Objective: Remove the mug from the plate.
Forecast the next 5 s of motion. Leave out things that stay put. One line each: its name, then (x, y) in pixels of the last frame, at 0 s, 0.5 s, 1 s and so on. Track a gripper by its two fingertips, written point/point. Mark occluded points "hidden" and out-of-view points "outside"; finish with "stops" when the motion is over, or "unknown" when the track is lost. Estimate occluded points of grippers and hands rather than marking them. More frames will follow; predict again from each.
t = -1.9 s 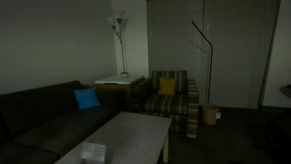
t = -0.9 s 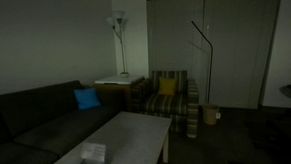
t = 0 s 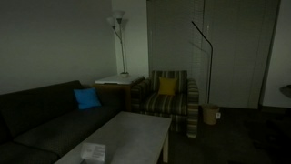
gripper: outside (15, 54)/outside (24, 77)/outside (26, 86)/outside (39, 81)/outside (41, 78)/outside (42, 79)/(1, 87) (46, 90)/(11, 101) (53, 103)/(24, 114) (56, 110)/(28, 121) (54, 113)/(26, 124)

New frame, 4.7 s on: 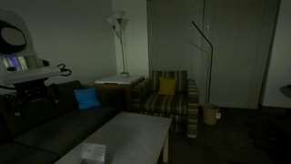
gripper: (56, 109)/(28, 119) (54, 121)/(26, 132) (50, 142)/(21, 152) (54, 144)/(26, 153) (53, 161)/outside outside outside outside outside outside outside

